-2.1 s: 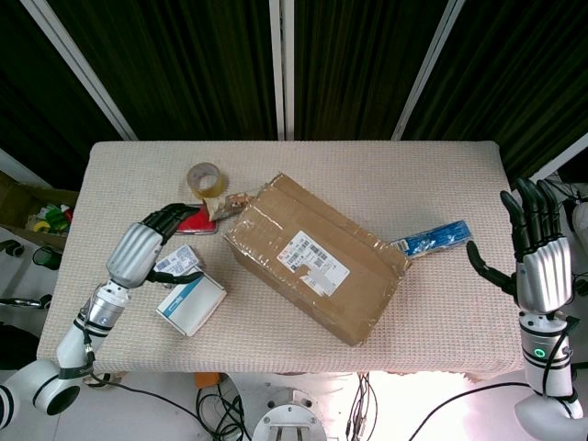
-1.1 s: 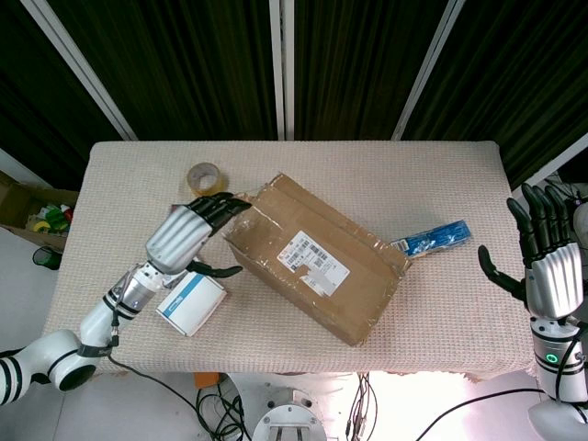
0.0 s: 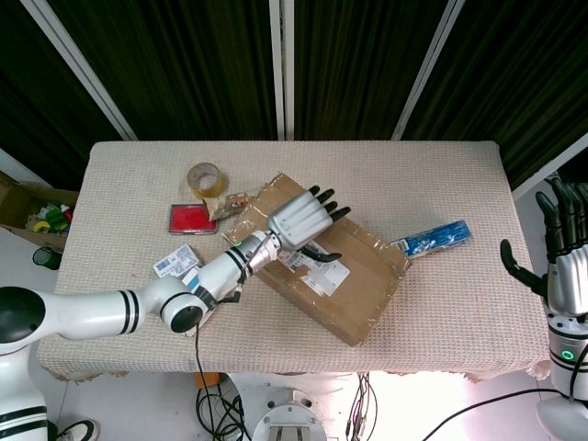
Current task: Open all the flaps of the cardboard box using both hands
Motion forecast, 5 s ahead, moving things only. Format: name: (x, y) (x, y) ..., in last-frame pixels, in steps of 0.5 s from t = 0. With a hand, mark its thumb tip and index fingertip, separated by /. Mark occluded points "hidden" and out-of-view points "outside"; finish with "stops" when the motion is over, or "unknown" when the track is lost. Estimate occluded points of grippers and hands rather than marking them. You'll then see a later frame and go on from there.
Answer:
brown cardboard box: (316, 261) (316, 261) (316, 261) (306, 275) (301, 281) (306, 274) (306, 274) (306, 274) (306, 272) (322, 251) (311, 268)
left robot hand: (341, 255)/(350, 209) (345, 256)/(353, 210) (318, 266)/(322, 214) (267, 273)/(267, 216) (216, 260)/(212, 203) (175, 241)/(165, 184) (164, 234)/(154, 181) (163, 232)/(152, 178) (166, 236)/(156, 181) stops
right robot hand: (504, 241)/(538, 193) (505, 238)/(541, 190) (491, 240)/(524, 193) (483, 244)/(513, 198) (454, 268)/(467, 218) (406, 304)/(390, 245) (379, 318)/(356, 266) (370, 312)/(344, 256) (389, 267)/(382, 214) (427, 219)/(430, 164) (425, 210)/(429, 157)

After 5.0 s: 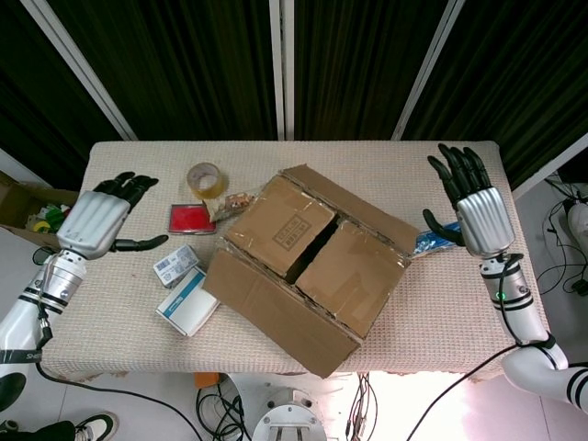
brown cardboard box: (311, 268) (311, 268) (311, 268) (311, 268) (312, 269) (322, 272) (327, 269) (328, 268) (328, 268) (333, 270) (341, 274)
left robot hand: (167, 237)/(158, 180) (166, 238)/(157, 181) (162, 238)/(152, 181) (157, 237)/(149, 181) (156, 237)/(148, 182) (155, 238)/(147, 183) (159, 238)/(151, 182) (169, 243)/(162, 186) (182, 250)/(175, 191) (192, 255)/(187, 196) (200, 262)/(196, 201)
right robot hand: (425, 210)/(429, 157) (393, 249)/(362, 222) (360, 277)/(336, 265) (341, 271)/(313, 255) (331, 264)/(309, 252) (334, 266)/(318, 256) (337, 264)/(323, 252) (360, 272)/(345, 258) (402, 294)/(385, 286) (447, 315)/(426, 302) (487, 323)/(463, 302)

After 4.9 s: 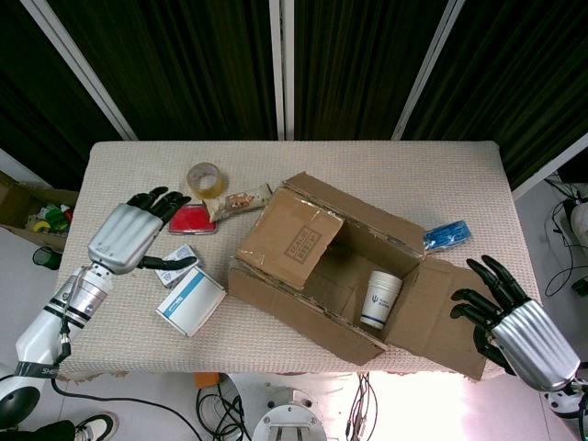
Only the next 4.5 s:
brown cardboard box: (344, 276) (329, 268) (329, 268) (329, 268) (329, 268) (323, 264) (319, 261) stops
white paper cup: (380, 300) (380, 300) (380, 300) (380, 300) (380, 300) (373, 297) (366, 296) stops
left robot hand: (197, 259)/(191, 198) (214, 276)/(214, 211) (294, 314)/(308, 245) (346, 289)/(351, 222) (329, 272)/(358, 219) (309, 260)/(349, 215) (284, 243)/(330, 199) (253, 209)/(296, 142) (220, 192)/(240, 117) (218, 212)/(215, 135)
right robot hand: (478, 329)/(452, 315) (523, 300)/(508, 250) (526, 259)/(524, 208) (538, 255)/(537, 203) (535, 251)/(535, 199) (529, 251)/(527, 199) (524, 253)/(521, 202) (522, 254)/(519, 203) (520, 256)/(516, 205) (542, 270)/(546, 219)

